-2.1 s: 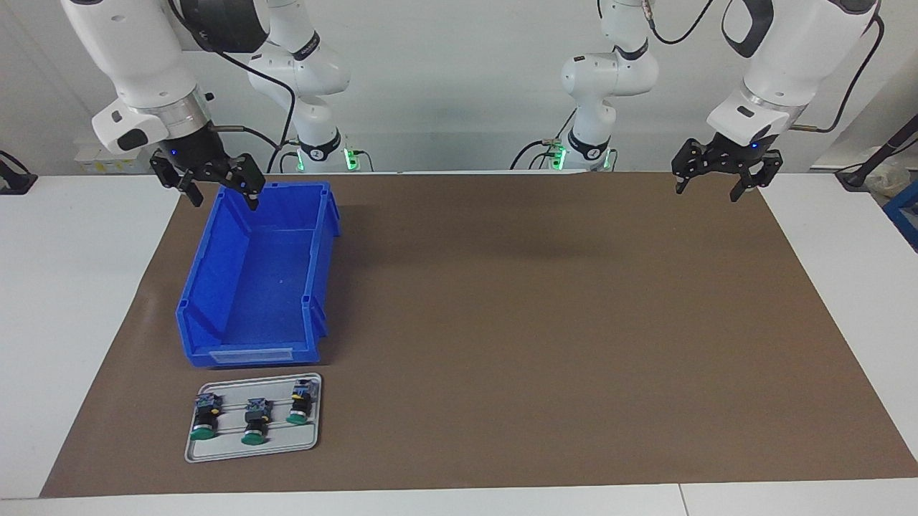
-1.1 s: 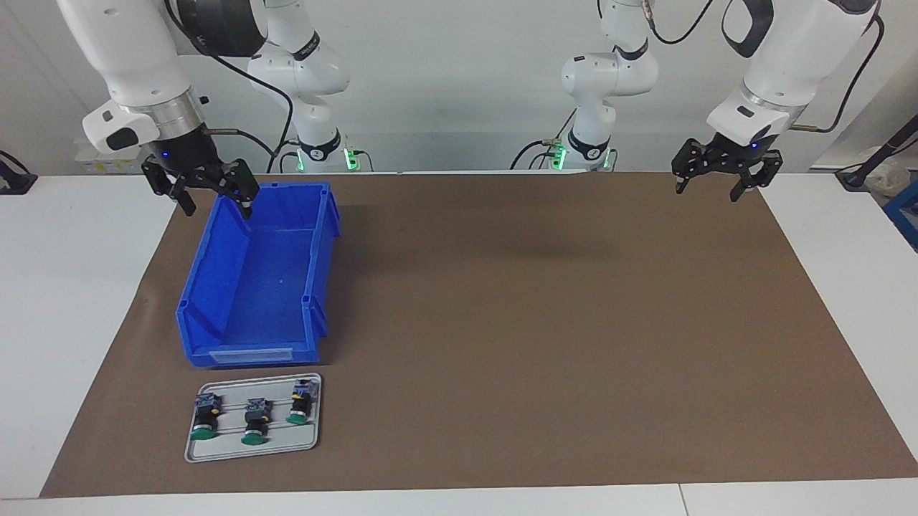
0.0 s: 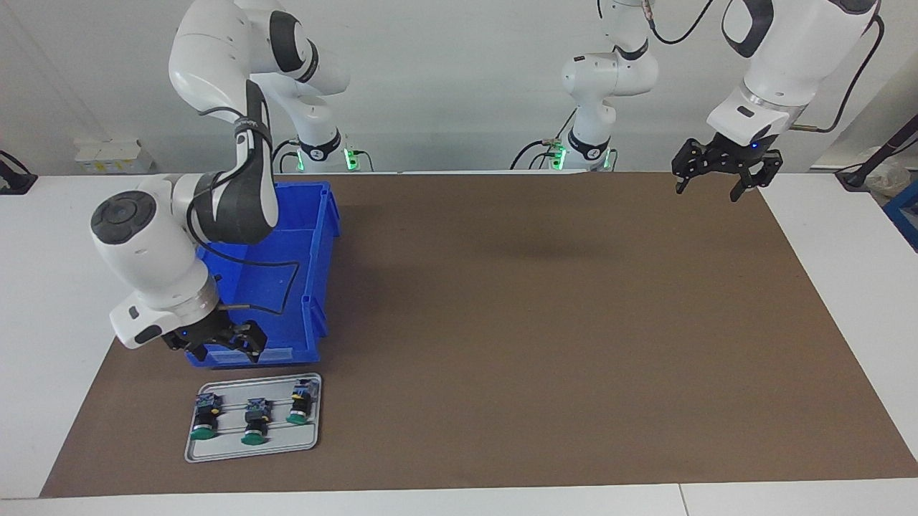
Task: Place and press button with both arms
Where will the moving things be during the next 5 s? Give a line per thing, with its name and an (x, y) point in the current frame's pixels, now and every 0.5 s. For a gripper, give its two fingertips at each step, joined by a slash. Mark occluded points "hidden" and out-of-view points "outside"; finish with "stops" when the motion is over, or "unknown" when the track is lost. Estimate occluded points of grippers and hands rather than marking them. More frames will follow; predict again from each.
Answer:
green push button: (257, 421) (257, 421) (257, 421) (254, 421) (249, 421) (260, 384) (331, 345) (431, 300) (495, 275) (521, 268) (518, 270)
robot's right gripper: (207, 359)/(255, 360) (221, 403)/(266, 399) (228, 417)/(270, 409) (233, 423)/(271, 415) (244, 423)/(264, 419) (256, 379)/(276, 380) (325, 336)/(343, 344) (429, 298)/(441, 311) (503, 262)/(511, 275) (524, 263)/(530, 275) (512, 266)/(518, 278)

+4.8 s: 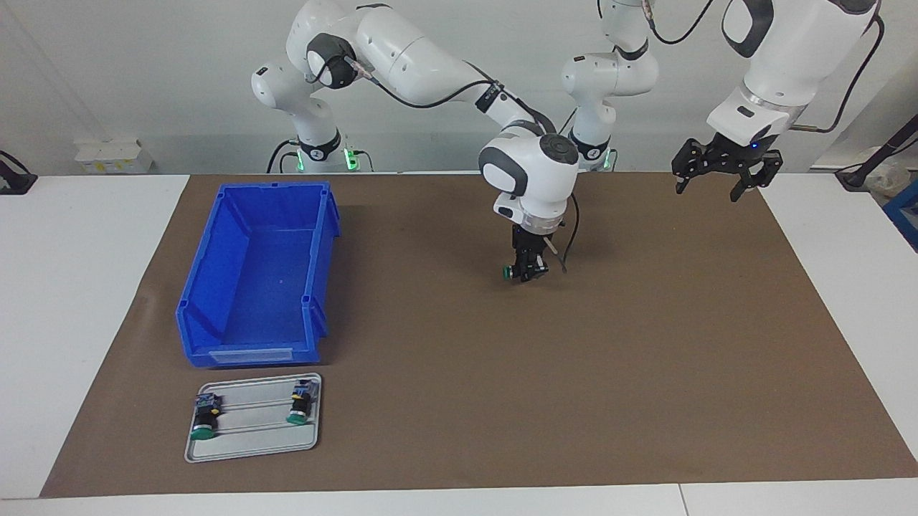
robot's left gripper: (683, 190)/(734, 196) (683, 190)/(734, 196) (683, 190)/(734, 196) (683, 190)/(734, 196) (669, 202)/(721, 205) (561, 216)/(606, 231) (514, 225)/(541, 253) (512, 224)/(522, 256) (506, 227)/(513, 258) (489, 249)/(496, 280) (490, 257)/(496, 287)
robot's right gripper: (519, 268)/(525, 280) (505, 263)/(511, 275) (502, 253)/(514, 276) (440, 246)/(459, 274) (356, 229)/(386, 251) (258, 213)/(299, 225) (222, 190)/(273, 194) stops

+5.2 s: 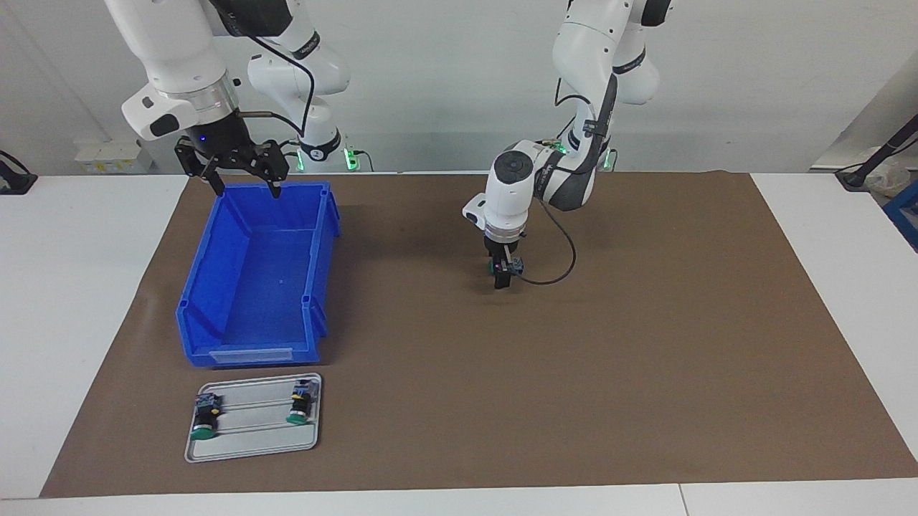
green push button: (505, 267) (505, 267) (505, 267) (505, 268) (506, 272) (513, 280) (521, 280) (546, 276) (585, 275) (623, 274) (594, 279)
robot's left gripper: (492, 257)/(498, 287) (494, 259)/(501, 289) (494, 260)/(501, 289) (495, 269)/(498, 284) (495, 271)/(498, 282) (503, 282)/(508, 292) (505, 281)/(513, 292) (535, 267)/(546, 280) (582, 270)/(594, 283) (608, 268)/(618, 283) (586, 277)/(596, 290)

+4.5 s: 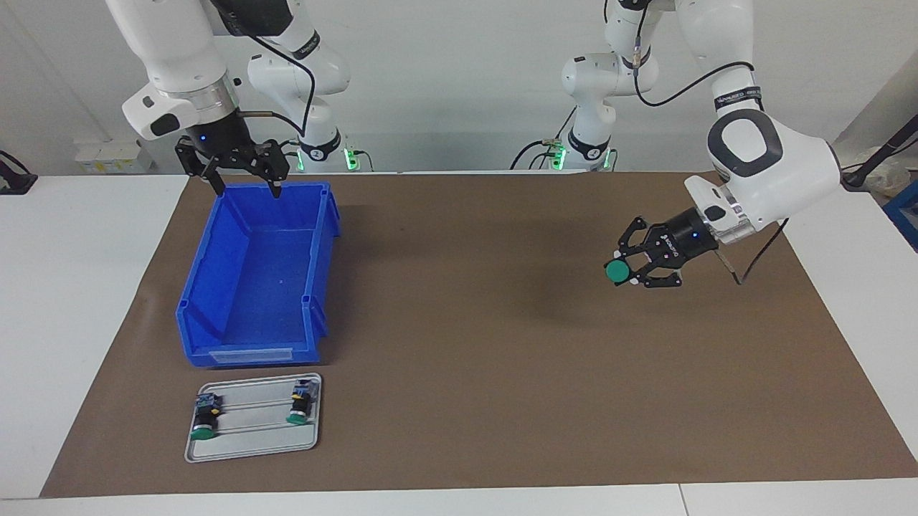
green push button: (624, 274) (593, 280) (563, 285) (533, 291) (526, 301) (518, 295) (515, 287) (516, 280) (515, 277) stops
robot's left gripper: (608, 268)/(618, 283) (584, 277)/(595, 290) (541, 283)/(553, 295) (522, 292)/(533, 303) (515, 301)/(526, 312) (508, 294)/(517, 306) (508, 284)/(516, 296) (507, 276)/(515, 288) (507, 273)/(514, 285) stops

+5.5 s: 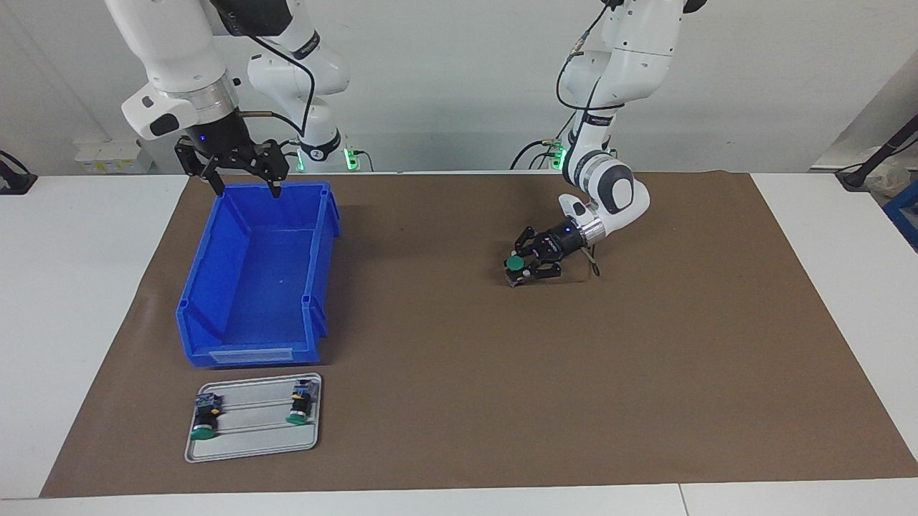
robot's left gripper: (506, 267)/(514, 278) (505, 263)/(516, 279) (503, 257)/(517, 279) (502, 253)/(520, 280) (502, 251)/(520, 280) (496, 249)/(513, 278) (495, 251)/(513, 279) (495, 252)/(513, 280) stops

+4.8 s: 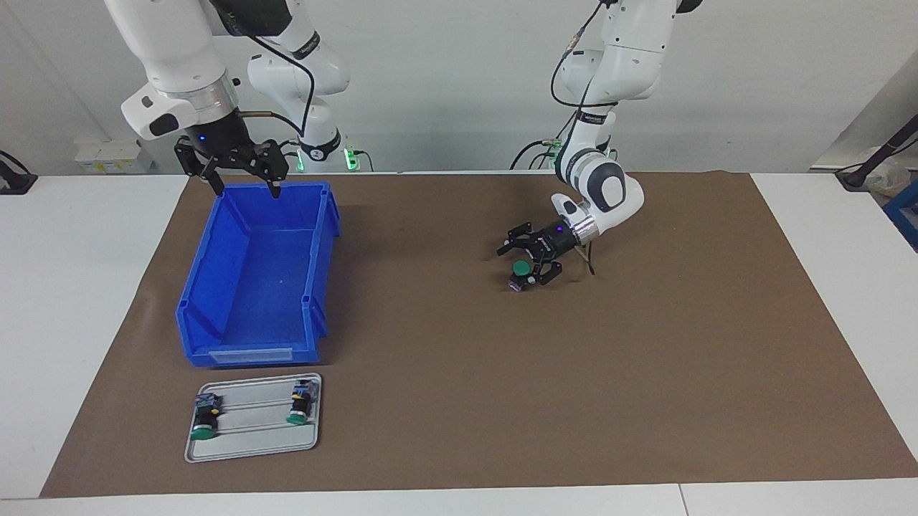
robot's left gripper: (499, 257)/(518, 285) (499, 258)/(518, 286) (501, 259)/(520, 288) (503, 262)/(524, 290) (509, 267)/(530, 294) (515, 273)/(538, 298) (534, 282)/(561, 303) (554, 289)/(579, 309) (593, 300)/(621, 319) (651, 306)/(676, 325) (721, 298)/(737, 319)

